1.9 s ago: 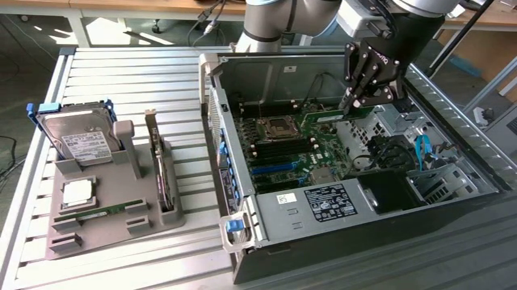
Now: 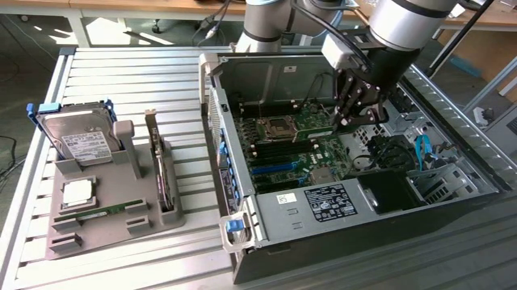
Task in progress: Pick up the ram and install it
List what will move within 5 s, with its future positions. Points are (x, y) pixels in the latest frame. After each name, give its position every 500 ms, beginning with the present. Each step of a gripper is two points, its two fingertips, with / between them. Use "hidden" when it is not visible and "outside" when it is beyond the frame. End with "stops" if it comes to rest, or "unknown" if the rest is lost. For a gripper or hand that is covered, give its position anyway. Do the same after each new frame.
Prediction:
green RAM stick: (327, 132) (324, 136) (321, 140) (317, 144) (314, 147) (311, 151) (309, 154) (306, 151) (303, 147) (301, 143) (299, 140)
gripper: (338, 125)/(339, 126) (335, 128)/(336, 129) (333, 131)/(333, 132) (329, 136)/(330, 137) (325, 140)/(325, 141) (321, 144)/(322, 145) (319, 148)/(319, 149) (316, 146)/(317, 147) (312, 139)/(312, 140) (307, 133)/(308, 134) (307, 133)/(307, 134)

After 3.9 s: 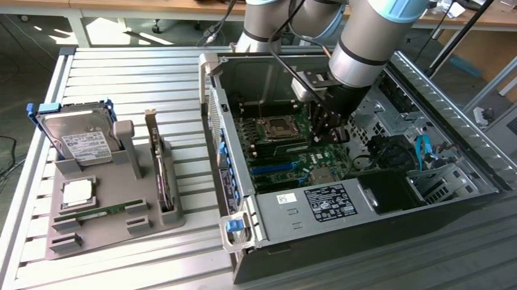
green RAM stick: (304, 147) (301, 144) (299, 141) (293, 140) (289, 141) (289, 141) (289, 141) stops
gripper: (313, 140)/(313, 141) (308, 134)/(308, 135) (307, 133)/(308, 134) (300, 134)/(301, 135) (298, 134)/(298, 135) (298, 134)/(298, 135) (299, 134)/(299, 135) (299, 136)/(299, 137) stops

